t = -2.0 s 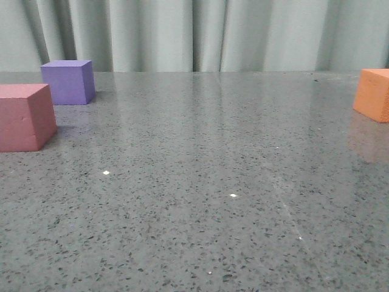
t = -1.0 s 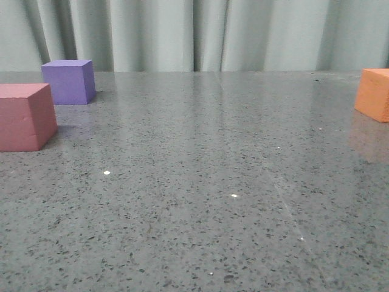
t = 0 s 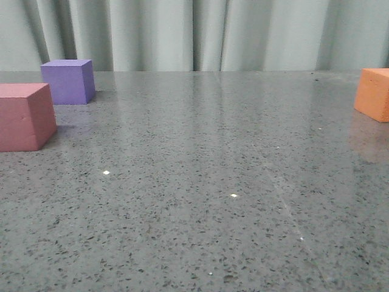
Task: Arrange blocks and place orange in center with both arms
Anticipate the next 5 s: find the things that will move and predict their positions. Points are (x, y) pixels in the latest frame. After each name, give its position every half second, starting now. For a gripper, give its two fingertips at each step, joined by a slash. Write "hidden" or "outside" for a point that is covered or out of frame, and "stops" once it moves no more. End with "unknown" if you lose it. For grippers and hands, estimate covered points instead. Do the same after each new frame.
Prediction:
orange block: (379, 95) (379, 95) (378, 95) (344, 93) (288, 89) (232, 84) (206, 86) (200, 92) (197, 96) stops
robot's right gripper: outside outside (364, 75)/outside (365, 89)/outside (316, 35)/(350, 38) (210, 61)/(243, 68) (187, 84)/(221, 89) (181, 89)/(224, 95) (185, 27)/(233, 34) outside outside

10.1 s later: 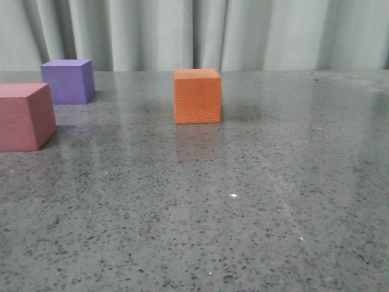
orange block: (197, 96) (197, 96) (197, 96) (197, 96) (197, 91) (177, 55) (88, 6) (39, 28) (39, 48) (47, 70) (57, 90)
robot's left gripper: outside (191, 16)/(234, 15) (175, 23)/(219, 21) (178, 64)/(219, 65) (183, 85)/(214, 87) (171, 21)/(199, 23) outside (22, 23)/(51, 26) (37, 41)/(64, 43) (39, 58)/(66, 60) (48, 83)/(74, 85)

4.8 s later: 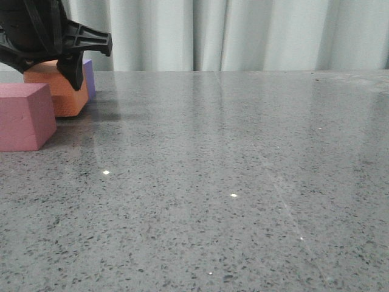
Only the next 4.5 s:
orange block: (57, 88) (57, 93) (63, 92) stops
robot's left gripper: (49, 77)/(75, 79) (48, 85)/(74, 86) (53, 82)/(88, 83) (35, 40)/(77, 40) outside outside outside outside outside outside

